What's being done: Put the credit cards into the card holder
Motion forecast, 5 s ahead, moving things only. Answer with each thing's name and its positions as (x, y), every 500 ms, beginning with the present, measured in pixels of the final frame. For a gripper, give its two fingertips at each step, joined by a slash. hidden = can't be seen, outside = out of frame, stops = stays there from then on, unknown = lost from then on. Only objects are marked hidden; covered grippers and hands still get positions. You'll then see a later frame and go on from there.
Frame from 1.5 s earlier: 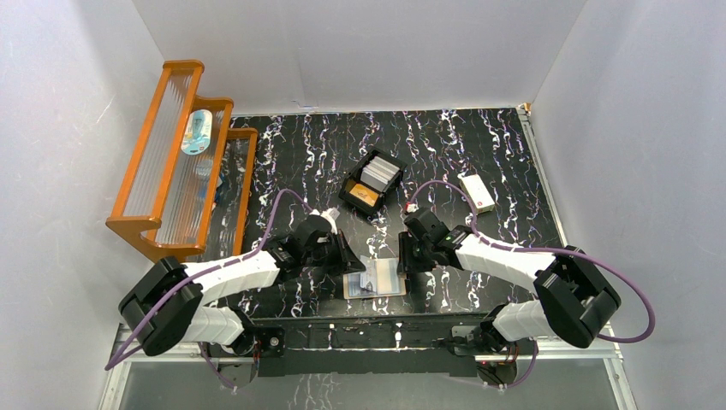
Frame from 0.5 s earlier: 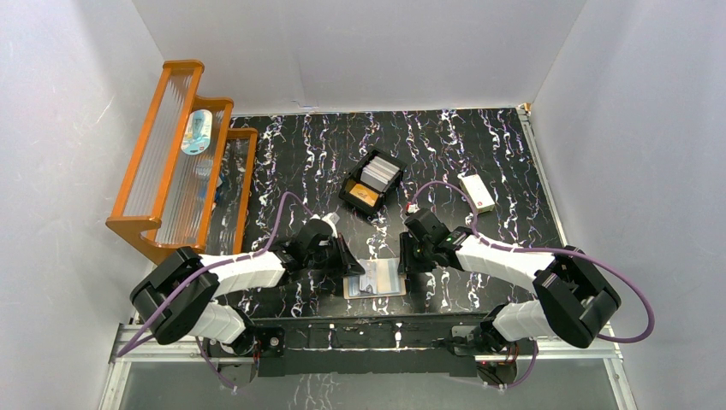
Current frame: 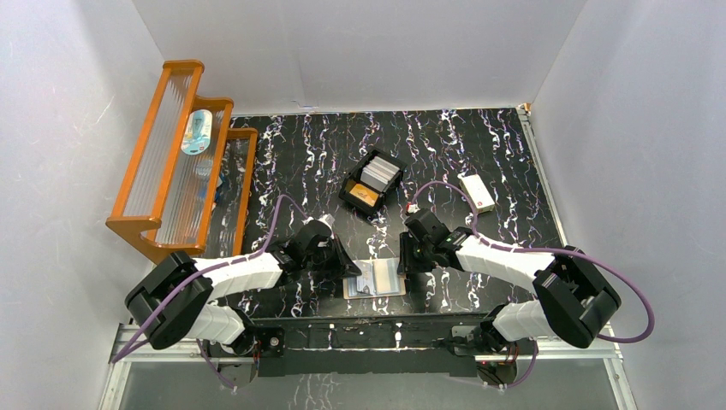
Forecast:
silver patterned credit card: (360, 279) (361, 278) (362, 278) (363, 278) (364, 278) (365, 278) (367, 278) (372, 277) (380, 276) stops
robot's left gripper: (360, 273)/(360, 273) (365, 267)/(365, 267) (364, 267)/(364, 267) (364, 270)/(364, 270) (364, 271)/(364, 271) (364, 272)/(364, 272) (364, 270)/(364, 270) (368, 273)/(368, 273) (372, 273)/(375, 272) (364, 270)/(377, 267) (372, 271)/(384, 268)

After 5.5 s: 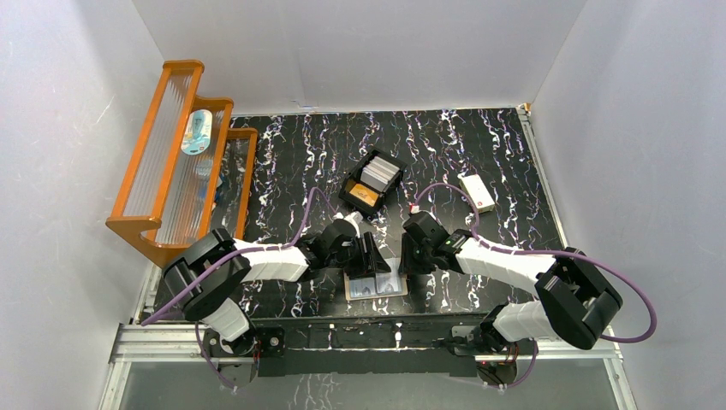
robot's left gripper: (379, 274)/(390, 271) (362, 265)/(374, 261) (330, 266)/(339, 261) (322, 269)/(331, 264) stops
robot's right gripper: (400, 271)/(408, 271) (397, 263)/(409, 263) (364, 270)/(381, 267) (349, 279)/(371, 273) (353, 277)/(364, 274) (357, 273)/(368, 270) (365, 268)/(378, 265) (355, 276)/(377, 270) (353, 279)/(376, 273) (361, 275)/(378, 270) (367, 271)/(386, 266)

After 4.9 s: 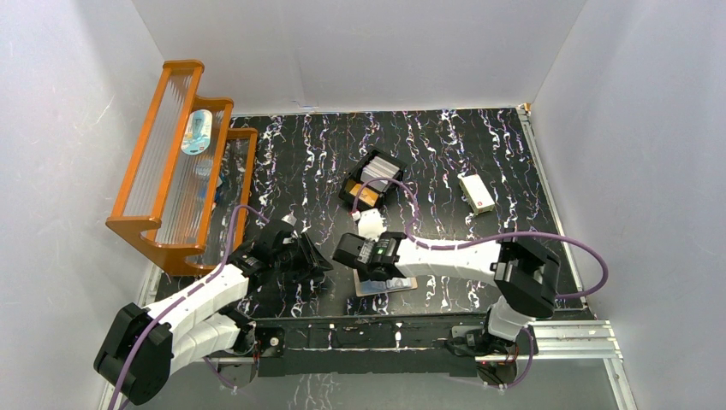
grey credit card with black stripe: hidden hidden hidden hidden hidden hidden hidden hidden hidden (380, 168) (388, 213)
robot's left gripper: (324, 272)/(331, 268) (324, 272)/(331, 268) (324, 271)/(331, 267) (325, 244)/(335, 244) (315, 243)/(326, 245) (311, 243)/(323, 245) (310, 243)/(323, 245) (311, 243)/(323, 245) (311, 243)/(323, 245) (314, 246)/(324, 247) (329, 254)/(331, 254)
robot's right gripper: (369, 269)/(388, 265) (385, 267)/(405, 263) (397, 257)/(419, 253) (385, 196)/(404, 188) (368, 178)/(381, 166) (375, 176)/(383, 168) (378, 173)/(382, 169) (381, 168)/(383, 167) (377, 165)/(377, 165) (381, 168)/(381, 168) (388, 215)/(388, 215)

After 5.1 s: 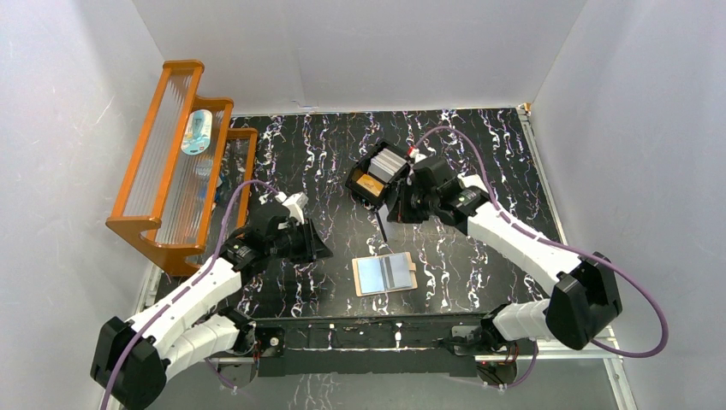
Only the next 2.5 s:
grey credit card with black stripe: (389, 222) (387, 259) (391, 269) stops
robot's left gripper: (330, 254)/(332, 254) (346, 265)/(346, 265) (355, 271)/(355, 271) (353, 278)/(353, 278) stops
robot's right gripper: (389, 218)/(389, 218) (389, 254)/(389, 254) (392, 261)/(392, 261) stops

